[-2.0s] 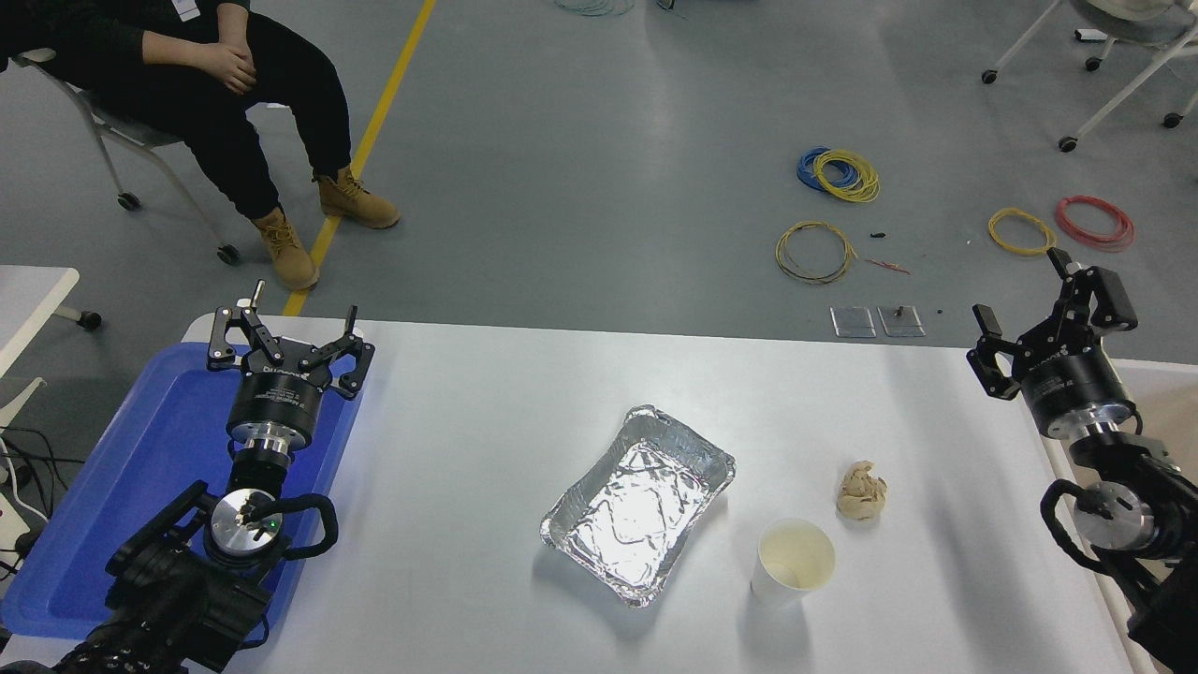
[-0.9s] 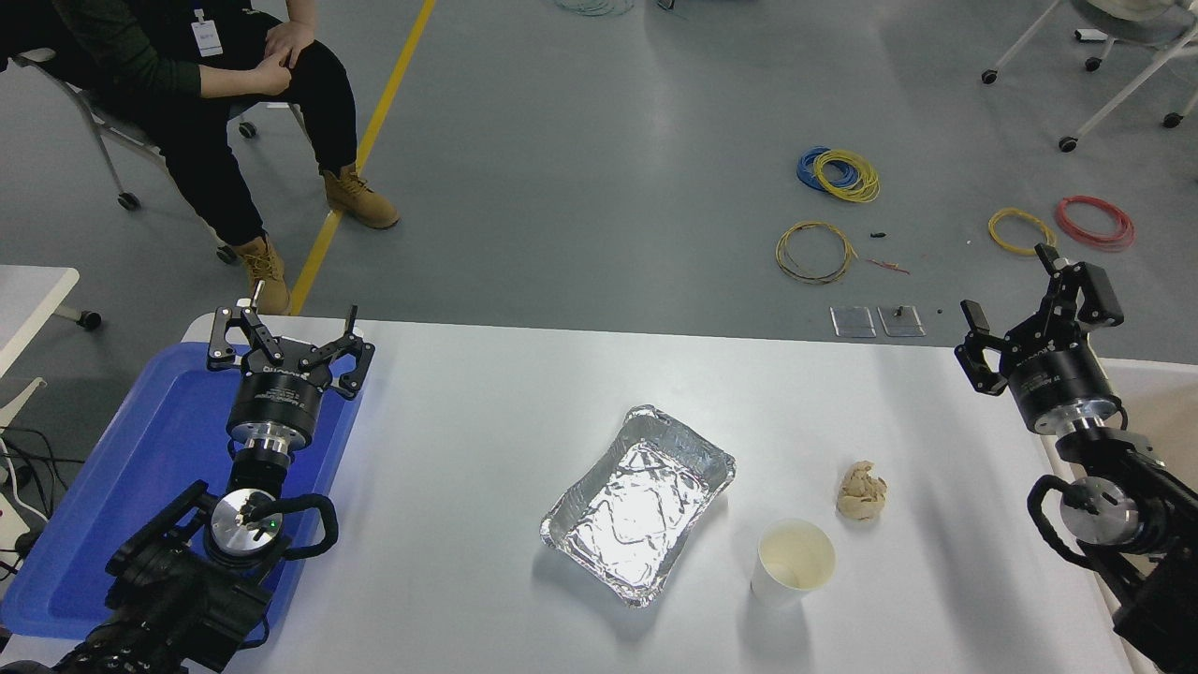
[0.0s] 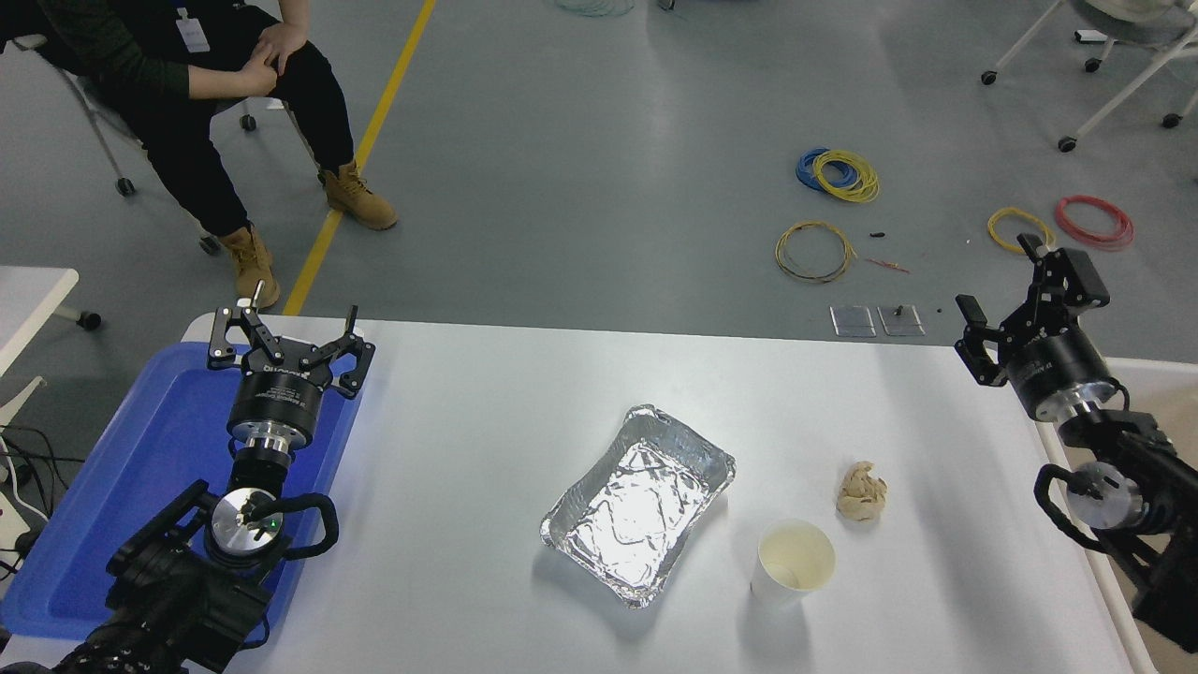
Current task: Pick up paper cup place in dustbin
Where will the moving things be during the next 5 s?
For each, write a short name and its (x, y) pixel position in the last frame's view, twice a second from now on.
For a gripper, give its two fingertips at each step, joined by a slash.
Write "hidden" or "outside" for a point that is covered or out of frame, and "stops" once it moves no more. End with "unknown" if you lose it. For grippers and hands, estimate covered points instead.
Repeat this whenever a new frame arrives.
robot's right gripper: (1018, 243)/(961, 299) (960, 198)/(953, 263) (857, 272)/(911, 305) (819, 309)/(890, 323) (830, 374)/(909, 387) (832, 444)/(915, 454) (820, 481)/(902, 487) (815, 544)/(892, 545) (800, 567)/(873, 568) (811, 568)/(843, 568) (826, 558)/(826, 558)

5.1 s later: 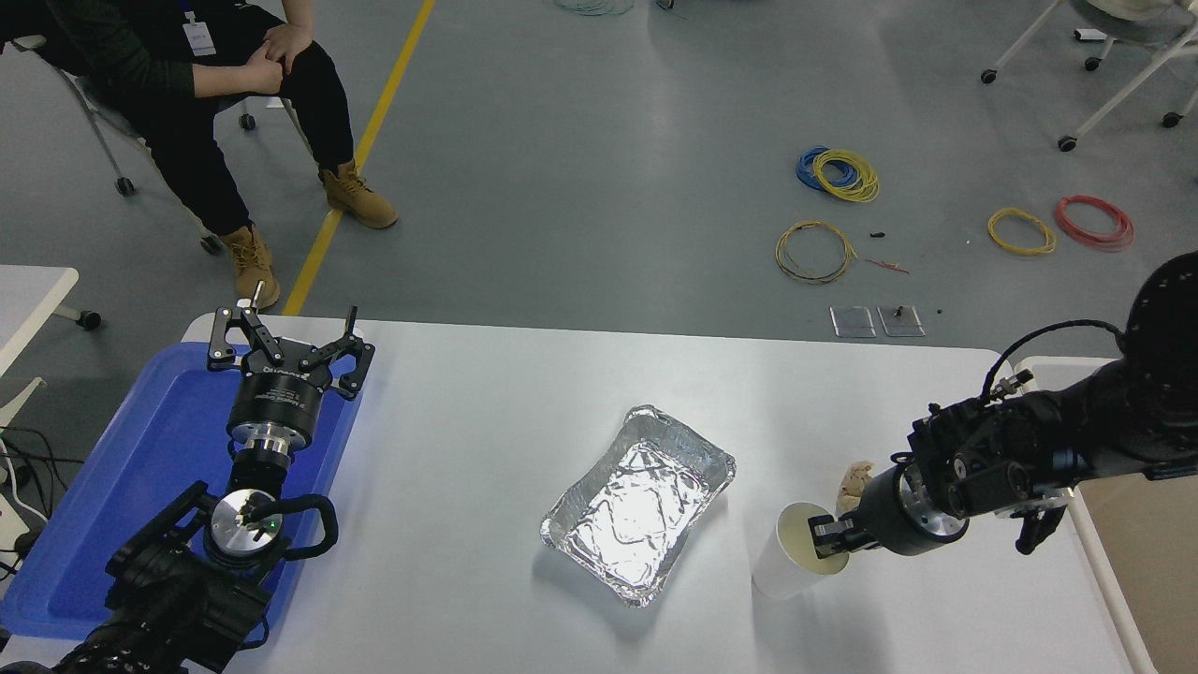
white paper cup: (799, 550) (812, 480) (836, 359) (838, 271) (893, 230) (1045, 210) (1146, 240) hidden hidden (1192, 522) hidden
robot's right gripper: (825, 553)/(825, 553) (838, 482)/(838, 482) (860, 347)/(860, 347) (861, 276)/(861, 276) (919, 229)/(919, 229) (1095, 222)/(1095, 222) outside outside outside outside outside

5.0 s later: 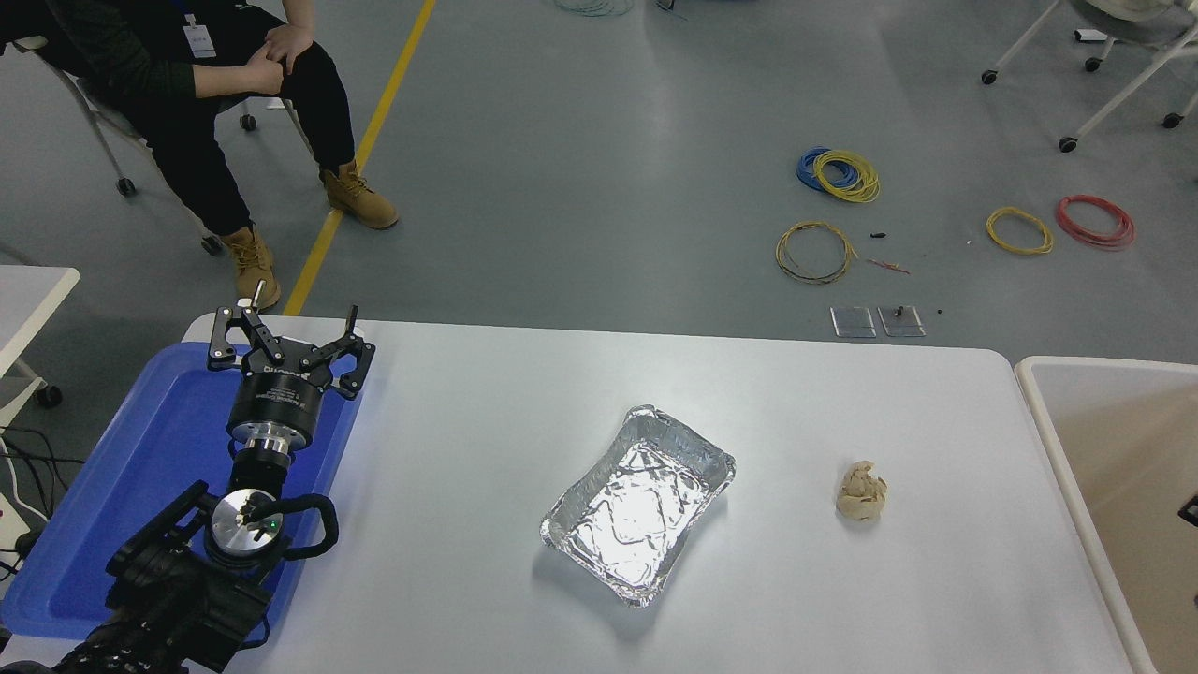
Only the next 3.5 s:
robot's right gripper: outside outside (1158, 309)/outside (1035, 217)/(1115, 250) (937, 248)/(1018, 274) (899, 358)/(991, 369) (863, 384)/(957, 386) (836, 389)/(929, 387)

